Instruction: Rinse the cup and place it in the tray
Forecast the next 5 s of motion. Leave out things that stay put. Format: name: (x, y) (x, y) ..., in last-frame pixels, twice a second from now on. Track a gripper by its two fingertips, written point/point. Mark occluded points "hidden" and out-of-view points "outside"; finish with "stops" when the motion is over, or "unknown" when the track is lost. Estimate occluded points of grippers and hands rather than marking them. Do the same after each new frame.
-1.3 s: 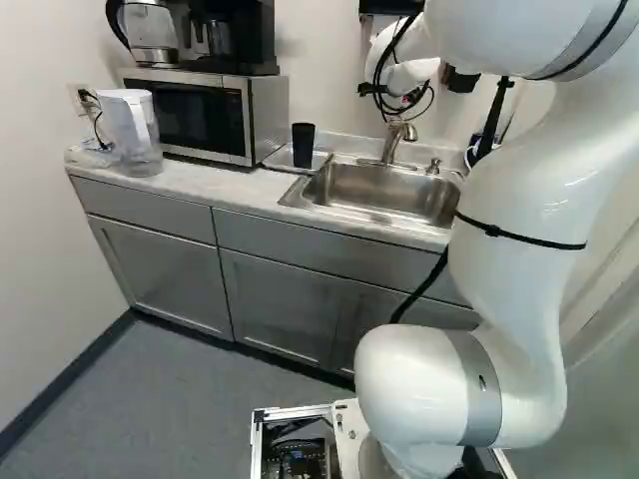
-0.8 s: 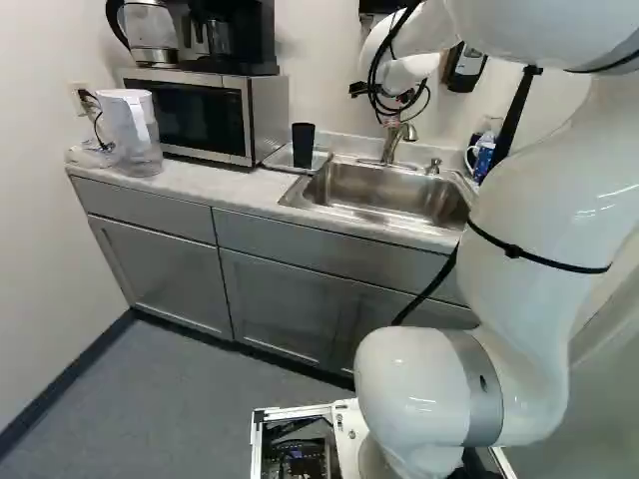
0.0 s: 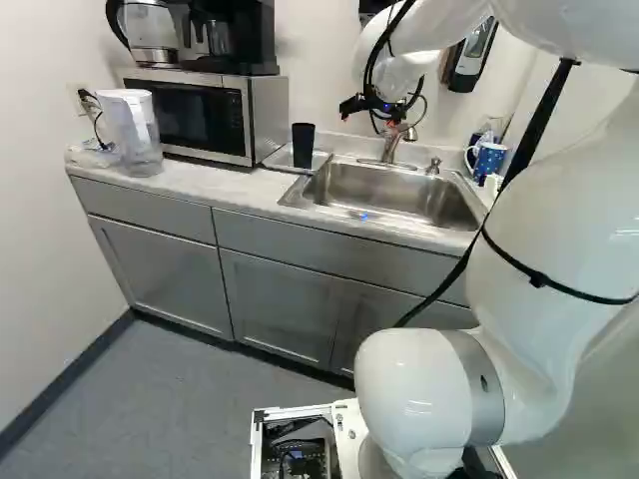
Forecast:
black robot gripper with orange fingertips: (344, 120)/(390, 126) (349, 130)/(396, 136) (354, 140)/(402, 146) (359, 150)/(407, 156) (364, 152)/(412, 158) stops

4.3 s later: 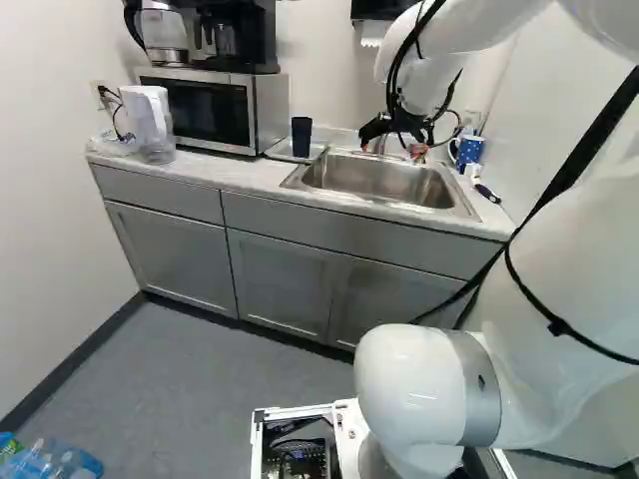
black robot gripper with orange fingertips: (364, 152)/(412, 158) (364, 152)/(412, 158) (364, 152)/(412, 158) (364, 152)/(412, 158) (363, 152)/(411, 158) (358, 159)/(406, 165) (353, 167)/(401, 174) (345, 179)/(394, 186) (339, 196)/(388, 204) (332, 212)/(381, 220) (329, 221)/(378, 230)

